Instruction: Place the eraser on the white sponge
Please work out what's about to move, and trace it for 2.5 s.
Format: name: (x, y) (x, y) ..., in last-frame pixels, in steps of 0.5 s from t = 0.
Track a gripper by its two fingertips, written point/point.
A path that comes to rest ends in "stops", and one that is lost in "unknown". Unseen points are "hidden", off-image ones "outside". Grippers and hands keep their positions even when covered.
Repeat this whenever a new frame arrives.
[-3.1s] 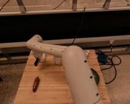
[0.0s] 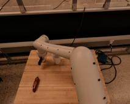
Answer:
robot's right gripper: (43, 61)/(42, 60) (43, 60)/(42, 60) (42, 60)/(42, 60) (42, 59)/(41, 59) (44, 59)/(38, 57) (46, 60)/(35, 56)

